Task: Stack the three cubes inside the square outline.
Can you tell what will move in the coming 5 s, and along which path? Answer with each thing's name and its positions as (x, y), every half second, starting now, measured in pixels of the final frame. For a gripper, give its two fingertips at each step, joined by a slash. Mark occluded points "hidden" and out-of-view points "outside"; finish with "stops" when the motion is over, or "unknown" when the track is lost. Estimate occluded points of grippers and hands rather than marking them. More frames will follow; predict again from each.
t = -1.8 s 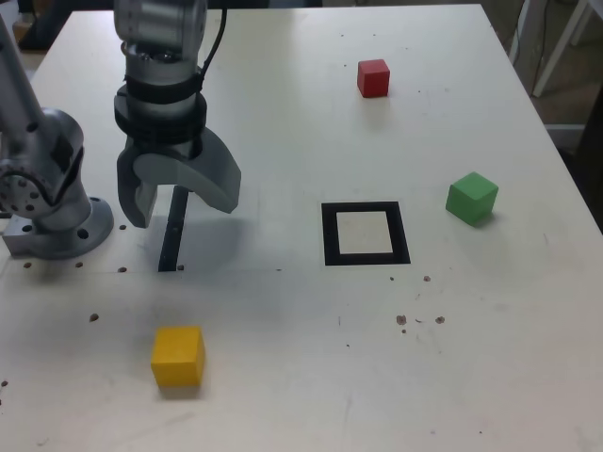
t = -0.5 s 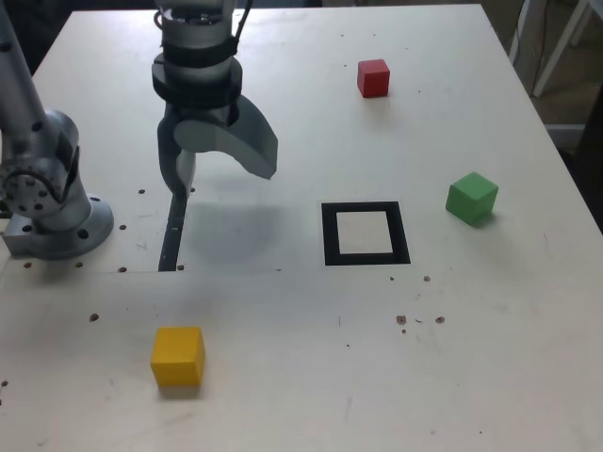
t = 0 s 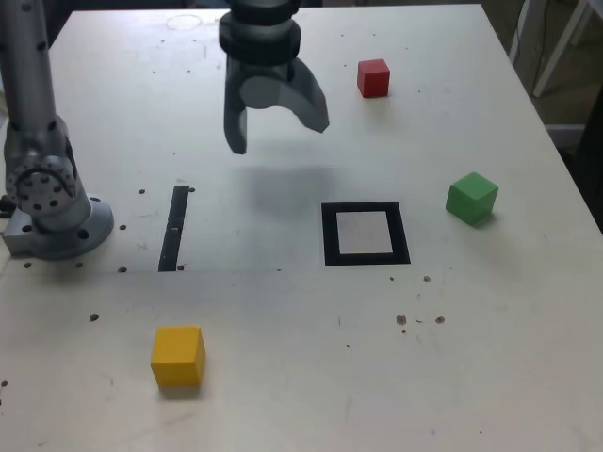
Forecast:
red cube: (373, 78) (373, 78) (373, 78) (373, 78) (373, 78) (373, 78) (369, 80) (365, 81) (352, 91) (337, 104) (332, 129)
gripper: (317, 152)/(242, 145) (353, 117)/(283, 112) (374, 94)/(309, 91) (398, 85)/(336, 81) (412, 87)/(353, 82) (395, 96)/(352, 92) (375, 97)/(355, 95) (377, 101)/(357, 100) (368, 101)/(348, 99) (349, 110)/(326, 108) (340, 165)/(316, 161)

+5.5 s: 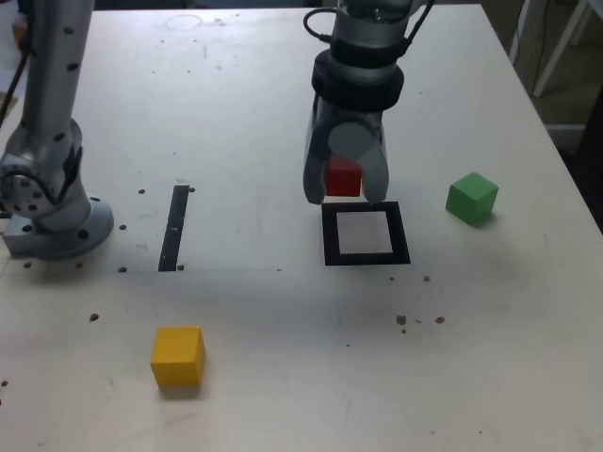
red cube: (344, 174) (353, 198) (360, 216) (361, 221) stops
gripper: (353, 202)/(327, 198) (368, 230)/(342, 225) (371, 245)/(344, 240) (416, 257)/(335, 242) (405, 234)/(323, 222) (327, 220)/(240, 201) (262, 253)/(167, 229) (219, 282)/(116, 265) (206, 340)/(101, 320) (212, 378)/(110, 355) (199, 396)/(135, 379)

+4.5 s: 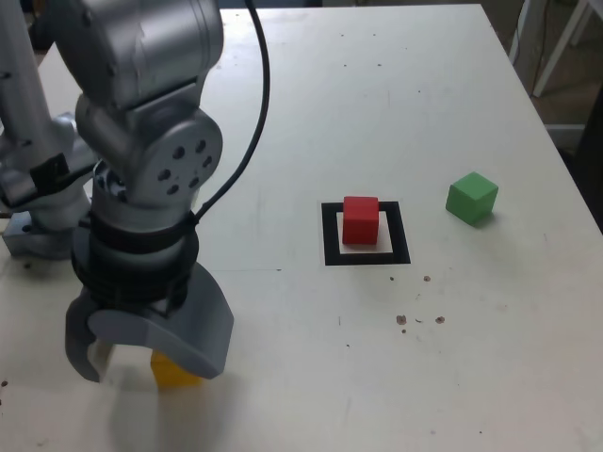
yellow cube: (178, 356) (177, 354) (176, 352) (174, 350) (231, 278) (287, 206) (333, 186) (352, 182) (355, 185) (358, 189) (361, 192)
gripper: (212, 378)/(110, 355) (199, 396)/(135, 379) (181, 378)/(150, 370) (187, 371)/(157, 363) (221, 277)/(191, 268) (297, 233)/(268, 225) (341, 213)/(313, 206) (360, 209)/(333, 202) (368, 211)/(342, 205) (369, 216)/(343, 209) (412, 227)/(332, 206)

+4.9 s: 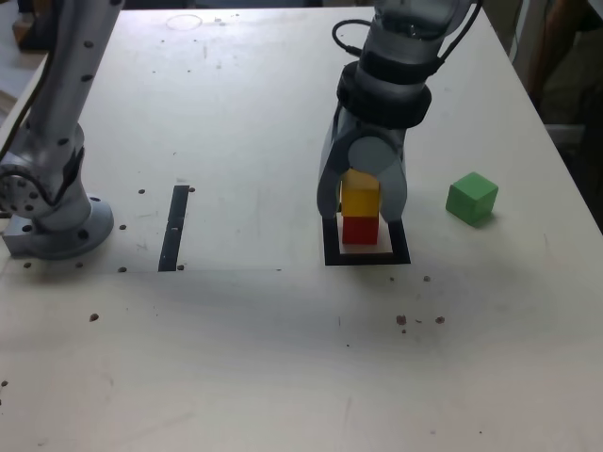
green cube: (472, 198) (472, 198) (472, 198) (472, 198) (472, 198) (472, 198) (472, 198) (472, 198) (467, 197) (460, 183) (438, 136)
gripper: (412, 227)/(334, 206) (406, 221)/(326, 200) (394, 158)/(314, 137) (459, 142)/(380, 116) (511, 161)/(440, 123) (512, 197)/(449, 152) (506, 237)/(448, 187) (475, 220)/(445, 193) (468, 211)/(450, 195) (466, 212)/(447, 196) (455, 150)/(432, 136)

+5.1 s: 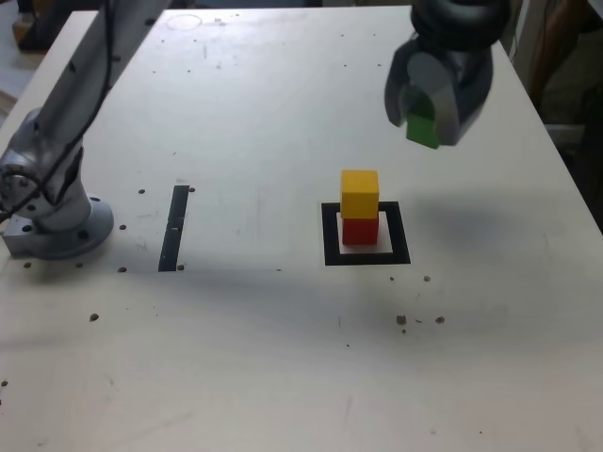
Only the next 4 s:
green cube: (429, 121) (377, 103) (368, 123) (364, 139) (363, 153) (369, 159) stops
gripper: (440, 137)/(416, 124) (390, 117)/(363, 110) (380, 138)/(352, 133) (364, 157)/(336, 152) (372, 167)/(344, 162) (435, 178)/(349, 160) (421, 173)/(337, 153) (376, 141)/(287, 121) (257, 155)/(169, 135)

